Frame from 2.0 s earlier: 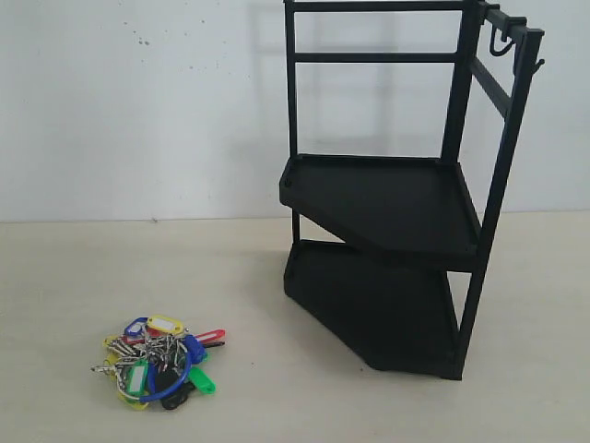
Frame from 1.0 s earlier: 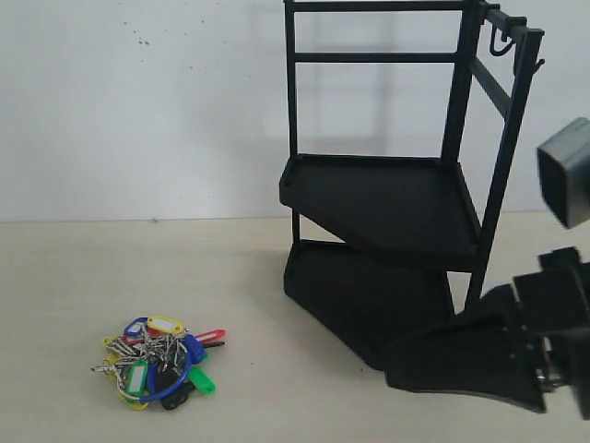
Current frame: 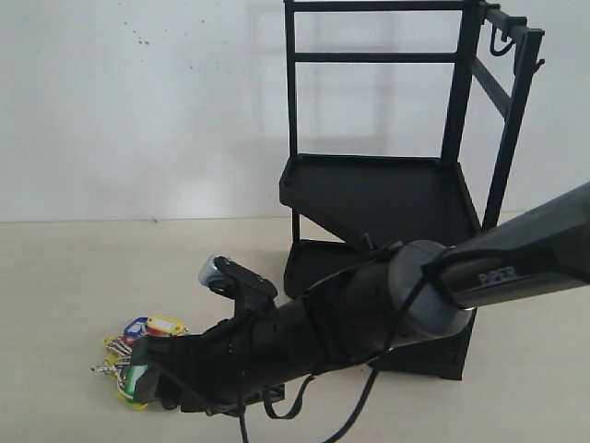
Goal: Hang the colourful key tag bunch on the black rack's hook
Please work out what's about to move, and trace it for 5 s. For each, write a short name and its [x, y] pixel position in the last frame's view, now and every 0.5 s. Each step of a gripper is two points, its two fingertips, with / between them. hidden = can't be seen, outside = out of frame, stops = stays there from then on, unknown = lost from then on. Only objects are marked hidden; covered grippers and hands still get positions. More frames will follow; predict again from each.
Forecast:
colourful key tag bunch: [159, 362] [159, 362] [158, 362] [150, 360] [136, 367] [130, 366] [132, 337] [201, 294] [272, 254] [421, 177] [513, 162]
robot's right gripper: [134, 390]/[182, 400] [152, 381]/[192, 392] [158, 373]/[196, 386] [143, 374]/[180, 384] [167, 377]/[171, 378] [145, 331]/[149, 331] [144, 248]/[149, 247] [177, 208]/[181, 206] [252, 139]/[256, 138] [467, 44]/[471, 44] [554, 42]/[558, 42]

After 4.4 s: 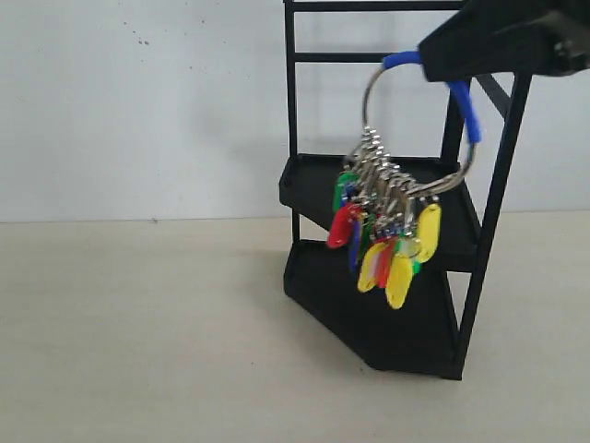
colourful key tag bunch: [403, 180] [494, 165] [570, 150] [583, 122] [549, 126] [522, 131] [503, 159] [498, 166] stops
robot's right gripper: [424, 61]/[428, 60] [545, 45]/[550, 45] outside outside [575, 25]/[579, 24] [544, 32]/[548, 31] [522, 33]/[575, 22] [574, 13]/outside outside outside outside

